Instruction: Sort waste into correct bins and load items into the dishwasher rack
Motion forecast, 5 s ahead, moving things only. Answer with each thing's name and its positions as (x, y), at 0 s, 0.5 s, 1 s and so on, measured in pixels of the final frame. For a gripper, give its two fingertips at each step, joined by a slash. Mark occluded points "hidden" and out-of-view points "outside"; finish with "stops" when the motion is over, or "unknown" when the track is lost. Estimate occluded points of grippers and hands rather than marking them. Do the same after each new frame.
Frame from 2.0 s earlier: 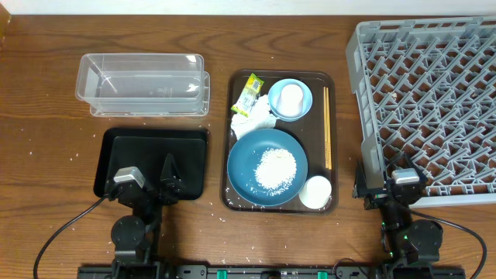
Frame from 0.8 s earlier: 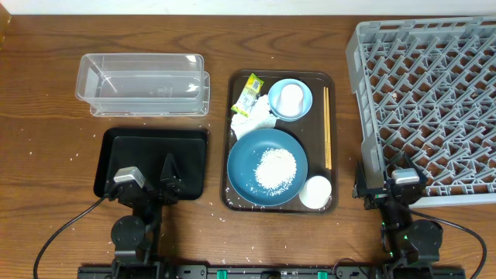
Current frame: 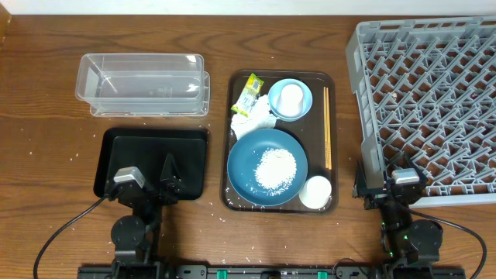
left gripper: (129, 155)/(170, 153) (129, 155)/(170, 153) (129, 155)/(170, 153) (136, 153)/(175, 154) (147, 150)/(183, 154) (161, 147)/(193, 157) (205, 128)/(221, 141) (254, 107)/(274, 123) (250, 109)/(270, 116) (248, 84)/(269, 88) (239, 88)/(260, 92)

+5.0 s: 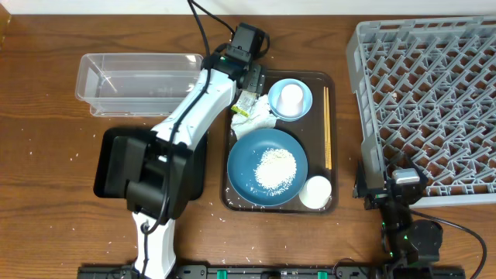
yellow-green snack wrapper: (248, 95) (248, 95) (247, 96) (247, 95) (246, 90) (228, 80) (163, 86) (155, 91) stops
left gripper: (239, 88)/(260, 92) (240, 94)/(260, 99) (240, 98)/(258, 104) (243, 100)/(254, 104) (243, 95)/(253, 98) (226, 84)/(235, 85) (165, 86)/(175, 77) (163, 94)/(183, 80) (218, 93)/(242, 92) (237, 106)/(263, 108) (240, 116)/(267, 117)

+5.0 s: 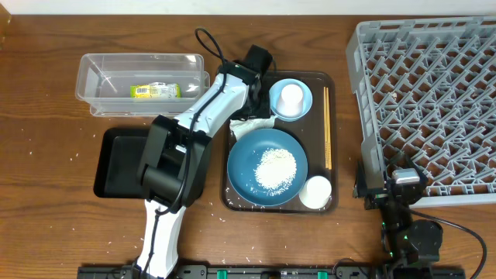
crumpled white napkin: (253, 118) (251, 119) (222, 99) (191, 93) (168, 88) stops
left gripper: (240, 116)/(267, 117) (249, 121)/(257, 121) (223, 90)/(231, 88) (177, 91)/(192, 79) (133, 93)/(153, 72) (95, 98)/(116, 68) (80, 114)/(99, 81) (65, 130)/(82, 93) (56, 139)/(71, 101) stops
right gripper: (359, 160)/(405, 154) (359, 160)/(405, 154) (359, 160)/(405, 154) (359, 160)/(405, 154) (359, 160)/(405, 154) (359, 160)/(405, 154) (364, 162)/(414, 152) (370, 163)/(424, 149) (353, 149)/(403, 139) (301, 111)/(336, 117) (262, 83)/(287, 98)

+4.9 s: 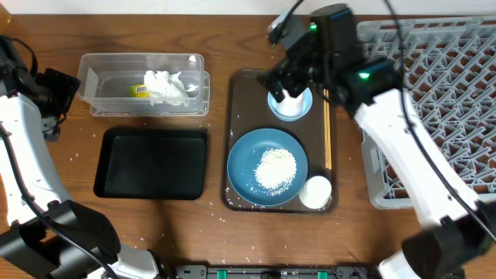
pale pink cup: (291, 99) (291, 99) (291, 99) (291, 99) (291, 99) (302, 76) hidden hidden (494, 109) (487, 114) (484, 115)
right gripper: (260, 80)/(282, 99) (271, 94)/(306, 91) (274, 97)/(307, 95) (271, 101)/(306, 99) (276, 105)/(302, 102) (292, 84)/(314, 81) (409, 51)/(430, 51) outside outside outside (415, 43)/(438, 62)

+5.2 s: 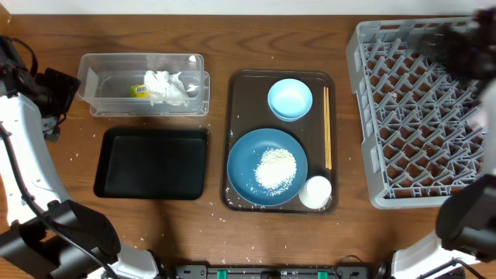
small light blue bowl: (290, 100) (290, 100) (290, 100) (290, 100) hidden hidden (453, 22) (454, 33) (456, 44) (457, 54) (456, 56)
right gripper: (415, 43)/(438, 62) (358, 68)/(381, 79) (302, 93)/(323, 96) (265, 104)/(285, 101) (305, 61)/(320, 58) (366, 28)/(373, 28) (457, 10)/(454, 17) outside outside outside outside

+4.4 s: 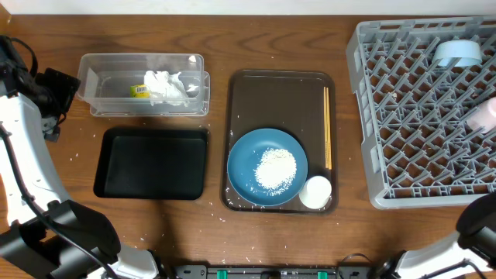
small light blue bowl: (457, 53) (456, 56) (455, 58) (456, 60) (456, 60) (449, 63) (449, 63) (449, 64) (448, 71) (449, 69) hidden
right gripper: outside outside outside (462, 44)/(473, 62) (470, 39)/(479, 57) (444, 53)/(454, 67) (442, 43)/(454, 59) (439, 42)/(451, 58) (435, 65)/(444, 78) (419, 67)/(439, 81) (344, 110)/(379, 114)

